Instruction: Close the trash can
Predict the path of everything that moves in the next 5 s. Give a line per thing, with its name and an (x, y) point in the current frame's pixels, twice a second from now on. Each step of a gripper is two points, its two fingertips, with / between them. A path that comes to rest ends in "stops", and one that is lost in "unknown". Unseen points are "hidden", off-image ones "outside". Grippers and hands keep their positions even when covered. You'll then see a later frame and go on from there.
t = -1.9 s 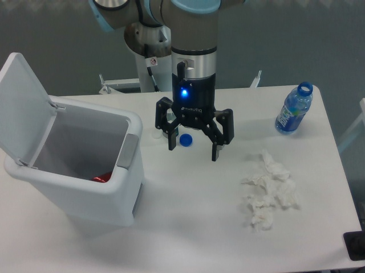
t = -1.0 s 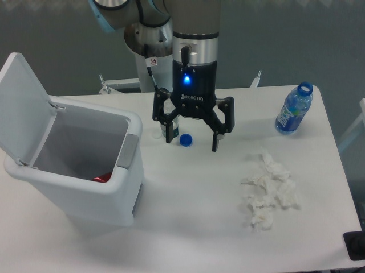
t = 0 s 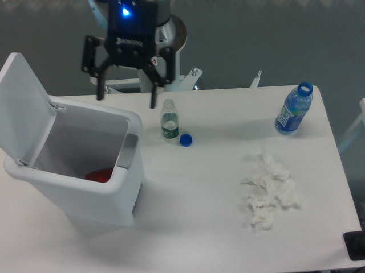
white trash can lid: (22, 109) (22, 109) (22, 109) (22, 109) (22, 109) (23, 109) (23, 109) (24, 109) (33, 113) (45, 118) (57, 127)
gripper: (153, 107)/(104, 100) (90, 77)/(40, 63) (24, 47)/outside outside outside outside outside outside outside (32, 106)/outside (58, 116)/(19, 97)

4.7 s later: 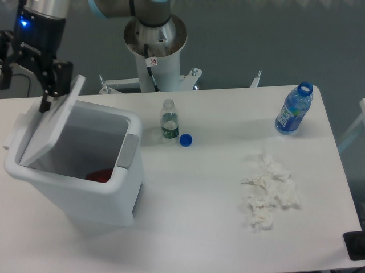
white trash can lid: (50, 122) (60, 130) (65, 133) (68, 136) (69, 138) (70, 139) (71, 141) stops
gripper: (43, 110)/(4, 89) (69, 119)/(29, 101) (85, 127)/(45, 110) (96, 131)/(56, 115) (100, 138)/(61, 123) (105, 143)/(67, 128) (107, 146)/(69, 131) (108, 148)/(70, 133) (110, 151)/(72, 136) stops

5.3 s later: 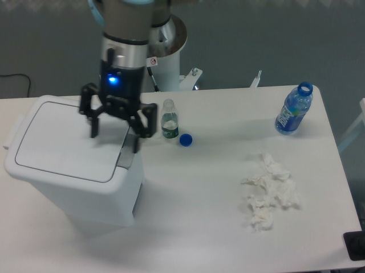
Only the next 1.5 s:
gripper: (133, 150)/(93, 136) (193, 142)/(156, 132) (254, 126)/(218, 118) (267, 97)/(234, 86)

